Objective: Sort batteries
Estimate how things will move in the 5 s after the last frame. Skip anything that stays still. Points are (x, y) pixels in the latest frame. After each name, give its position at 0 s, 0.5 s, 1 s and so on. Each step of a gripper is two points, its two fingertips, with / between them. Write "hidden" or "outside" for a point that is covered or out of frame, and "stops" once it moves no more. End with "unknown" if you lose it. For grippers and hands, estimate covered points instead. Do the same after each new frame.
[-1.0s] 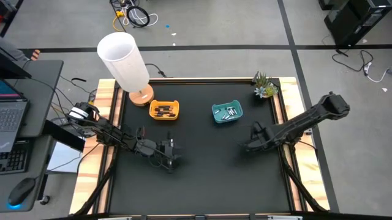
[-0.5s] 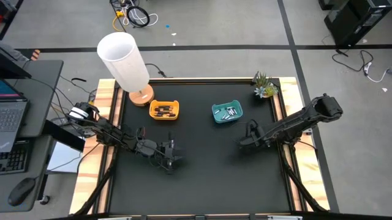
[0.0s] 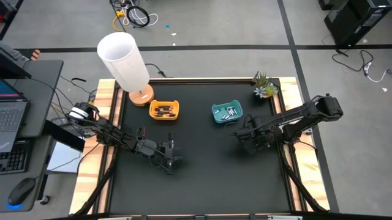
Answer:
left gripper: (183, 157)/(183, 150) (183, 157)/(183, 150) (183, 157)/(183, 150) (183, 157)/(183, 150) (183, 155)/(183, 148) (183, 144)/(182, 136) (183, 131)/(179, 123) (174, 120)/(172, 115) (162, 117)/(161, 115) (155, 121)/(154, 119) (152, 128)/(151, 126)
right gripper: (248, 154)/(243, 149) (252, 150)/(246, 146) (252, 148)/(248, 145) (250, 149)/(247, 147) (246, 148)/(243, 146) (232, 135)/(230, 133) (221, 120)/(217, 119) (224, 108)/(225, 103) (238, 100)/(240, 94) (251, 99)/(253, 93) (254, 101)/(256, 95)

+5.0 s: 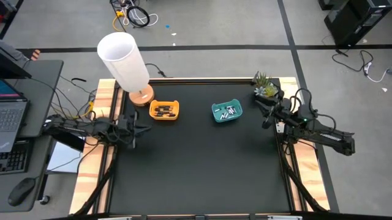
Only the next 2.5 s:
left gripper: (152, 128)/(151, 126) (151, 139)/(151, 137) (151, 130)/(151, 128) stops
right gripper: (254, 101)/(256, 95) (249, 108)/(252, 101) stops

